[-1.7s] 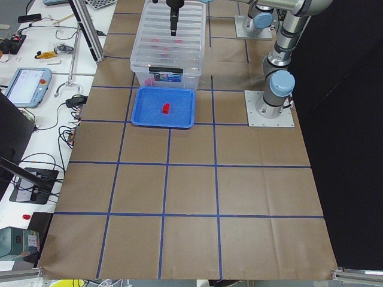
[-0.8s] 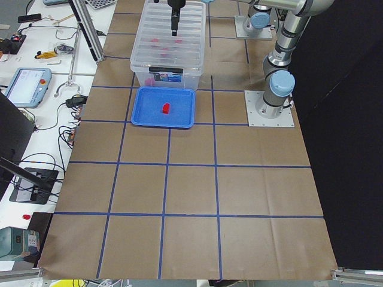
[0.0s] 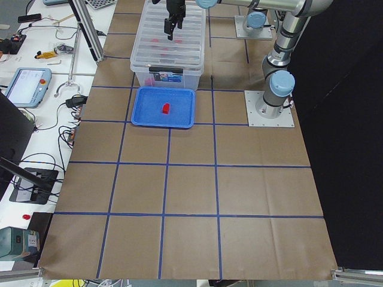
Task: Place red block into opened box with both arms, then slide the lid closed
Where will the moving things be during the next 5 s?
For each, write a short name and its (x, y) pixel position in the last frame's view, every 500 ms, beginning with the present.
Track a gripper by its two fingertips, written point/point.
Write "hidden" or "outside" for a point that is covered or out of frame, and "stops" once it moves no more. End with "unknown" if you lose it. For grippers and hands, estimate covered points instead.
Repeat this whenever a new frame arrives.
red block: (166, 108) (166, 108) (166, 108) (166, 108) (166, 108) (166, 108) (166, 108) (166, 108) (166, 108) (166, 108) (167, 92)
clear ribbed box lid: (171, 33) (171, 33) (171, 33) (171, 31) (172, 28) (172, 25) (172, 22) (173, 19) (173, 17) (174, 15) (174, 13)
robot's left gripper: (171, 40)/(179, 29) (175, 50)/(185, 40) (169, 60)/(184, 52) (162, 72)/(179, 68) (157, 85)/(174, 84) (156, 93)/(172, 93) (159, 100)/(174, 101) (163, 106)/(177, 107) (164, 108)/(175, 109) (165, 107)/(170, 108) (163, 96)/(169, 96)
robot's right gripper: (185, 5)/outside (185, 6)/outside (184, 6)/outside (183, 4)/outside (184, 3)/outside (184, 0)/outside outside outside outside outside outside

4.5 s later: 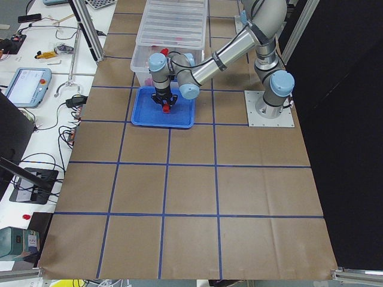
red block: (166, 108) (168, 91) (169, 73) (171, 55) hidden hidden hidden hidden hidden hidden hidden
robot's left gripper: (164, 107)/(170, 107) (163, 95)/(169, 95) (165, 74)/(172, 74) (168, 57)/(174, 56) (172, 62)/(177, 61) (173, 70)/(179, 69) (173, 72)/(179, 71) (168, 70)/(178, 68) (165, 57)/(180, 54) (170, 44)/(186, 40) (174, 40)/(190, 34)

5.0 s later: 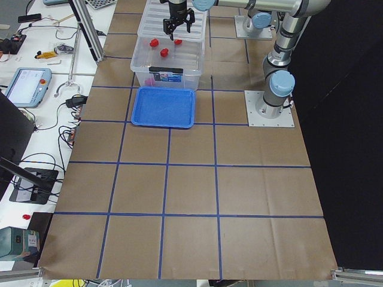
robot's left gripper: (173, 40)/(189, 34) (175, 40)/(183, 29) (177, 41)/(181, 30) (175, 42)/(179, 30) stops

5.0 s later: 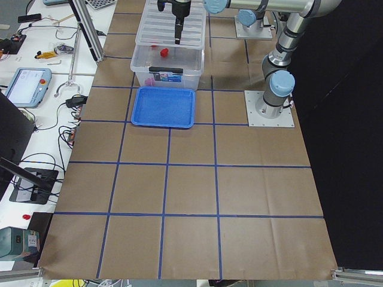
clear ribbed box lid: (174, 16) (173, 19) (173, 22) (172, 25) (172, 28) (172, 30) stops
robot's right gripper: outside outside outside outside (189, 0)/outside (190, 2)/outside (190, 3)/outside (189, 2)/outside outside outside outside

